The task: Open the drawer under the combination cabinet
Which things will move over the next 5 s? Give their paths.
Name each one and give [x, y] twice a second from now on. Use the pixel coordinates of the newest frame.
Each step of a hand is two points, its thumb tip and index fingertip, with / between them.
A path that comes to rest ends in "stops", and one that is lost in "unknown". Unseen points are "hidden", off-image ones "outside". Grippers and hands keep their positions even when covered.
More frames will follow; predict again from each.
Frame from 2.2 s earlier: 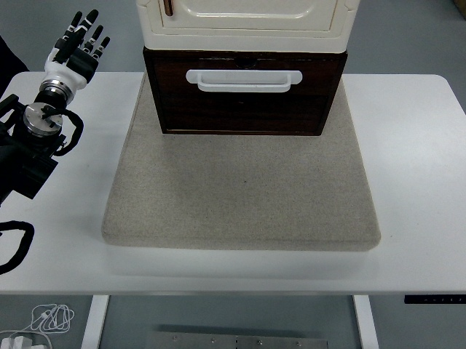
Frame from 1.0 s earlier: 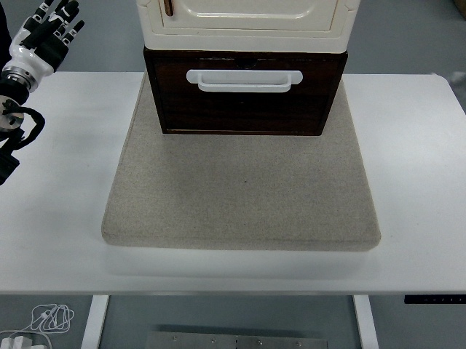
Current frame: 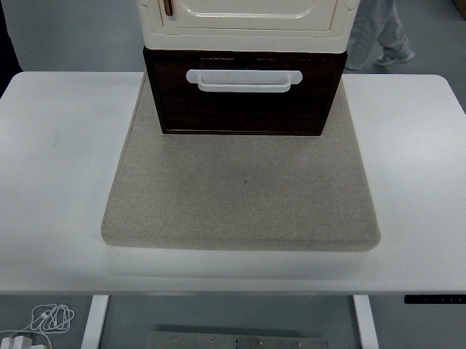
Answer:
black and white robot hand: outside outside outside [173, 88]/[232, 21] [183, 123]/[236, 72] [201, 122]/[246, 76] [211, 115]/[251, 69] [218, 120]/[255, 74] [223, 119]/[257, 73] [226, 121]/[258, 75] [229, 125]/[260, 80]

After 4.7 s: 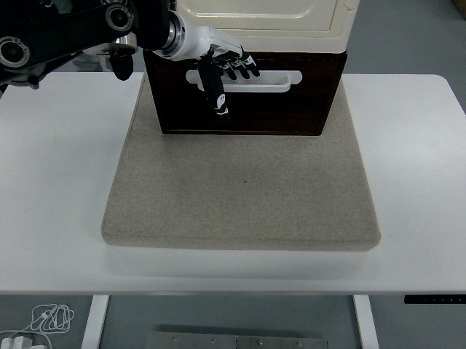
dark wooden drawer with white handle: [245, 77] [245, 78] [245, 79] [245, 81] [245, 84] [245, 87] [245, 88] [245, 88] [245, 88] [246, 90] [247, 93]
black and white robot hand: [227, 121]/[258, 76] [230, 127]/[262, 82] [231, 132]/[263, 87] [228, 135]/[262, 91] [220, 138]/[258, 96] [218, 143]/[259, 101] [221, 141]/[261, 98] [226, 142]/[265, 99] [226, 146]/[266, 102] [226, 151]/[268, 109] [226, 157]/[270, 115]

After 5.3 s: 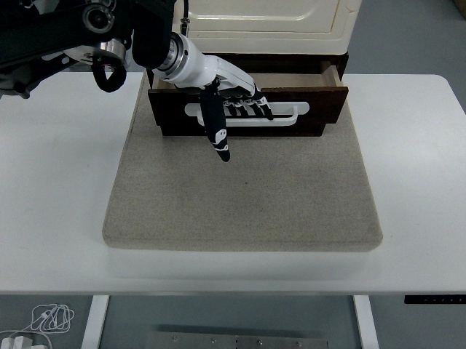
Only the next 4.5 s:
black and white robot hand: [226, 161]/[272, 119] [224, 164]/[272, 124] [222, 169]/[271, 129] [223, 167]/[274, 126] outside outside outside outside outside [75, 0]/[67, 0]

